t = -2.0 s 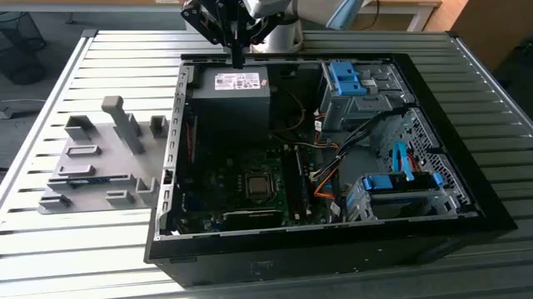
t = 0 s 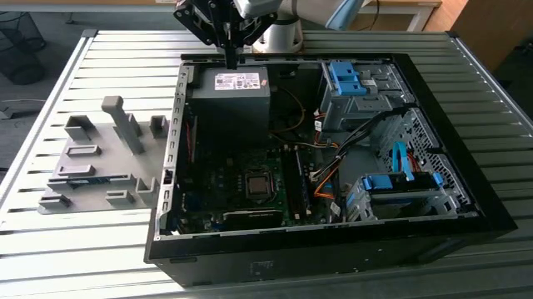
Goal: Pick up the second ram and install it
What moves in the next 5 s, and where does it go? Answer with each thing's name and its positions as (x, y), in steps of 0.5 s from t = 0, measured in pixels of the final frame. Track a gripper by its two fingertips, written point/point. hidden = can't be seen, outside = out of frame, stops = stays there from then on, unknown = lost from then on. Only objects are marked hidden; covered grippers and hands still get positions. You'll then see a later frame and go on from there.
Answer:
gripper: (233, 67)/(233, 67) (230, 67)/(230, 67) (227, 67)/(227, 67) (224, 67)/(223, 67) (221, 67)/(220, 67) (218, 67)/(218, 67) (216, 67)/(215, 67) (213, 67)/(213, 67) (211, 67)/(210, 67) (208, 68)/(208, 68) (205, 68)/(205, 68)

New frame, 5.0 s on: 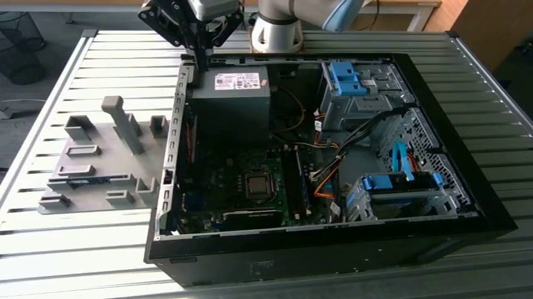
gripper: (205, 68)/(205, 68) (202, 68)/(202, 68) (200, 68)/(199, 68) (196, 68)/(196, 68) (193, 68)/(192, 68) (189, 68)/(188, 68) (185, 68)/(184, 68) (180, 68)/(180, 68) (175, 68)/(175, 68) (170, 68)/(170, 68) (165, 69)/(164, 69)

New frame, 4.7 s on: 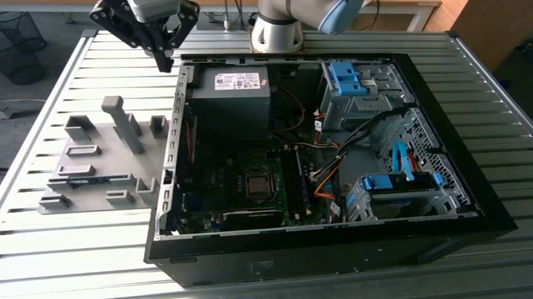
gripper: (168, 69)/(168, 69) (163, 69)/(162, 69) (158, 69)/(157, 69) (153, 69)/(152, 69) (148, 69)/(148, 69) (143, 69)/(142, 69) (137, 69)/(137, 69) (131, 69)/(130, 69) (124, 69)/(124, 69) (118, 70)/(117, 70) (111, 70)/(111, 70)

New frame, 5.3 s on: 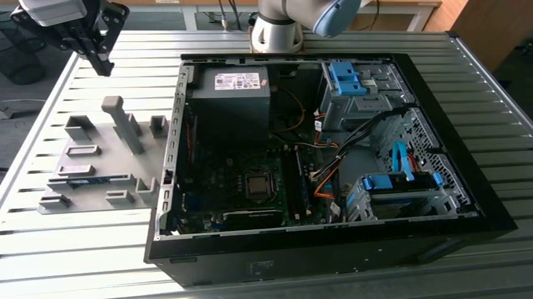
gripper: (108, 71)/(107, 71) (102, 73)/(101, 73) (97, 76)/(96, 76) (91, 80)/(90, 80) (81, 85)/(80, 85) (69, 88)/(68, 88) (53, 89)/(52, 89) (43, 93)/(42, 93) (36, 96)/(35, 96) stops

